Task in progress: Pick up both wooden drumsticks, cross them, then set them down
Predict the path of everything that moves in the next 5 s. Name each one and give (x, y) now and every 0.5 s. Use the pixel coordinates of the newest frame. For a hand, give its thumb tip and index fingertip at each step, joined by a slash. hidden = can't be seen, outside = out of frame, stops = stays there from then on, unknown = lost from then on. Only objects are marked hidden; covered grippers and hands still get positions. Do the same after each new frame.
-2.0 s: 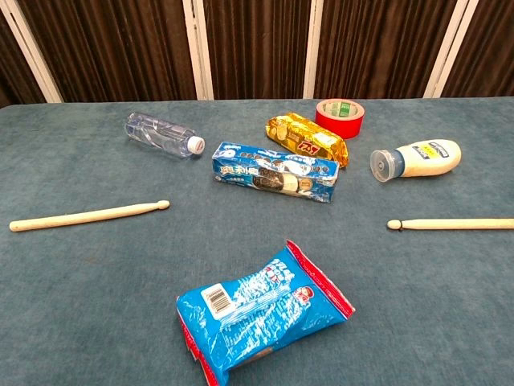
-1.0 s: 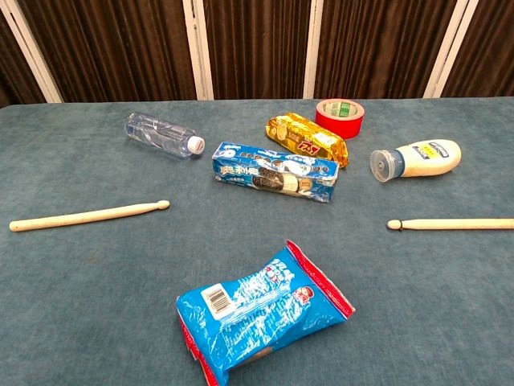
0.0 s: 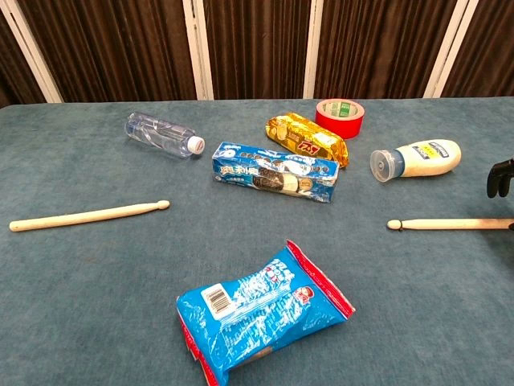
wooden drumstick with black band: (464, 224) (464, 225) (463, 226) (461, 223) (447, 211) (440, 165) (419, 78) (396, 31) (397, 30) (407, 31) (413, 30)
left robot hand: outside outside outside outside outside outside outside outside (19, 208)/(16, 188) (41, 226)/(38, 209) (52, 231)/(46, 216)
right robot hand: (510, 227)/(504, 195) (507, 235)/(509, 215) (493, 233)/(500, 220) (488, 230)/(499, 219) (476, 221)/(489, 210) (470, 182)/(483, 171) (453, 102)/(464, 91) (431, 55)/(443, 44) (430, 52)/(443, 41) (440, 53)/(453, 42) (445, 52)/(458, 40)

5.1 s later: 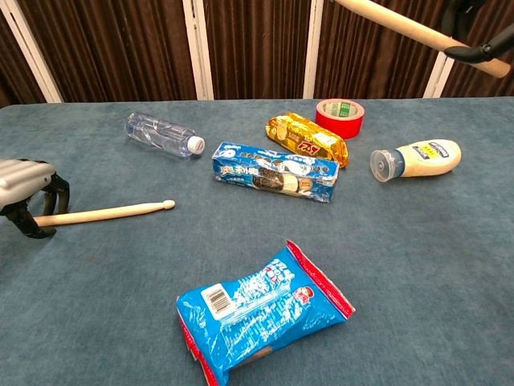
wooden drumstick: (95, 216) (94, 216) (84, 211) (85, 193) (106, 149) (158, 76) (239, 64) (243, 38) (241, 28) (238, 17) (242, 11)
wooden drumstick with black band: (414, 30) (421, 27) (426, 25) (424, 24) (417, 21) (394, 22) (353, 24) (342, 18) (338, 5) stops
left robot hand: (54, 232)/(47, 216) (56, 231)/(45, 219) (47, 226)/(33, 214) (48, 209)/(34, 197) (68, 174)/(53, 160) (119, 119)/(102, 107) (198, 114)/(180, 103) (206, 89)/(186, 77) (206, 79)/(186, 68) (206, 68)/(185, 57) (211, 63)/(190, 51)
right robot hand: (446, 51)/(459, 39) (450, 47)/(463, 35) (453, 44)/(467, 33) (451, 43)/(465, 32) (445, 41)/(460, 30) (422, 41)/(439, 32) (375, 41)/(391, 31) (363, 35)/(380, 26) (356, 20)/(375, 10) (357, 16)/(376, 6) (359, 20)/(378, 10)

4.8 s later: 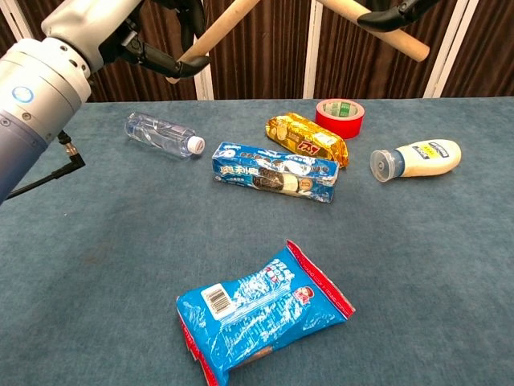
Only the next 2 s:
wooden drumstick: (239, 9) (245, 15) (148, 40) (77, 125) (75, 194)
wooden drumstick with black band: (342, 5) (342, 5) (411, 52) (451, 147) (462, 202)
left robot hand: (208, 60)/(187, 49) (214, 66)/(194, 55) (104, 76)/(85, 59) (29, 145)/(14, 127) (33, 206)/(25, 192)
right robot hand: (359, 20)/(378, 10) (359, 20)/(378, 10) (436, 67)/(451, 55) (489, 159)/(499, 146) (503, 211)/(511, 199)

